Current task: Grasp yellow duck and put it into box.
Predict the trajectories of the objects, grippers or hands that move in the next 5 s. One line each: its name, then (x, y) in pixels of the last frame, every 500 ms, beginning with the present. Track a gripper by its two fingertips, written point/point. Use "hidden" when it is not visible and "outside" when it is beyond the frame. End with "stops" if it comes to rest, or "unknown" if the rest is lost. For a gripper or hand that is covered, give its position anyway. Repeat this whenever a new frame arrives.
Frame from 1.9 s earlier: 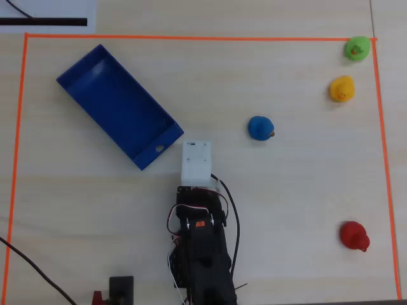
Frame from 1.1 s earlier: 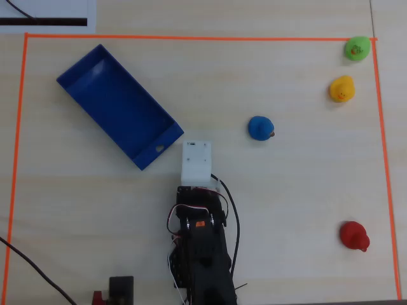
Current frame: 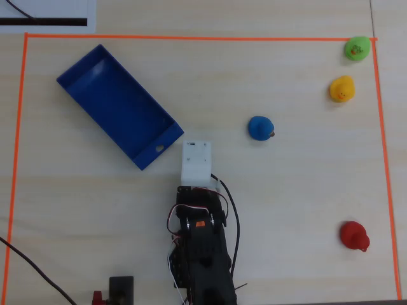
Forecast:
gripper: (195, 190)/(194, 190) (195, 190)/(194, 190) (195, 190)/(194, 190) (195, 190)/(195, 190) (219, 151)/(219, 151) (311, 95)/(286, 72) (320, 114)/(289, 83) (319, 120)/(290, 90) (328, 103)/(301, 73) (339, 98)/(313, 68) (349, 101)/(324, 70)

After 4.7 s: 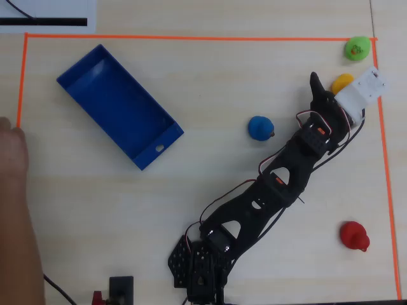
yellow rubber duck: (343, 86) (345, 86) (347, 85) (349, 87) (309, 86) (207, 80) hidden hidden hidden (114, 113) (125, 109)
gripper: (345, 104)/(320, 73) (349, 101)/(324, 70) (347, 96)/(339, 87) (348, 95)/(346, 91) (324, 96)/(322, 92) (210, 87)/(206, 85) (129, 149)/(123, 148) (126, 107)/(121, 107) (131, 101)/(110, 98) (156, 87)/(155, 86) (203, 147)/(203, 147)

